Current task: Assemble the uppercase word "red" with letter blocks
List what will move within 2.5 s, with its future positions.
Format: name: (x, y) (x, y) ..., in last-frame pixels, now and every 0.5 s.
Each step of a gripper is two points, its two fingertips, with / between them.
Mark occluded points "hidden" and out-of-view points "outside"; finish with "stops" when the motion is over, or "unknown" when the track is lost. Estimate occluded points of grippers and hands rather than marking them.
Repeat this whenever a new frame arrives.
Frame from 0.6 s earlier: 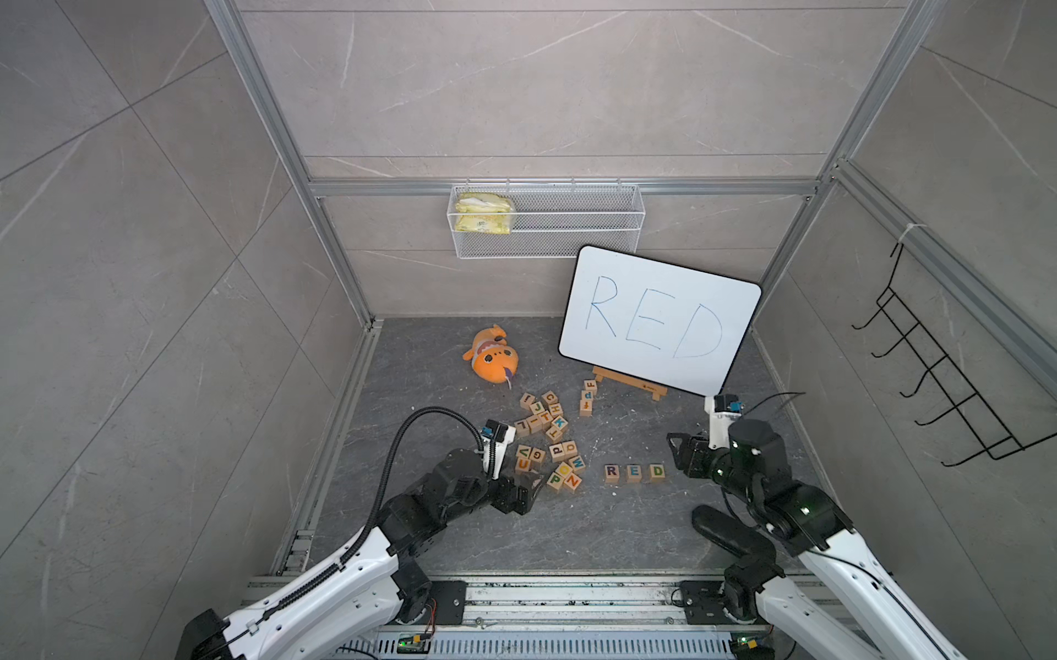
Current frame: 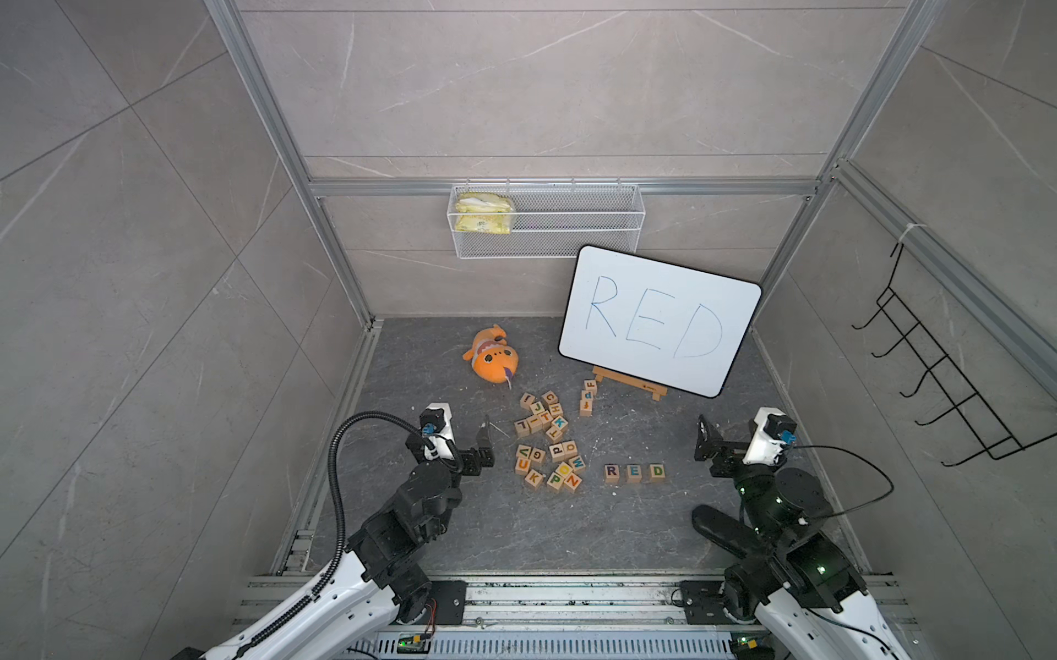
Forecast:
robot's left gripper: (439, 417)/(485, 418) (403, 427)/(450, 423) (393, 436)/(435, 430) (396, 415)/(437, 409) stops
robot's right gripper: (700, 416)/(748, 419) (671, 423)/(717, 421) (665, 417)/(709, 416) (670, 410)/(712, 410) (666, 405)/(706, 404) (665, 405)/(705, 403)

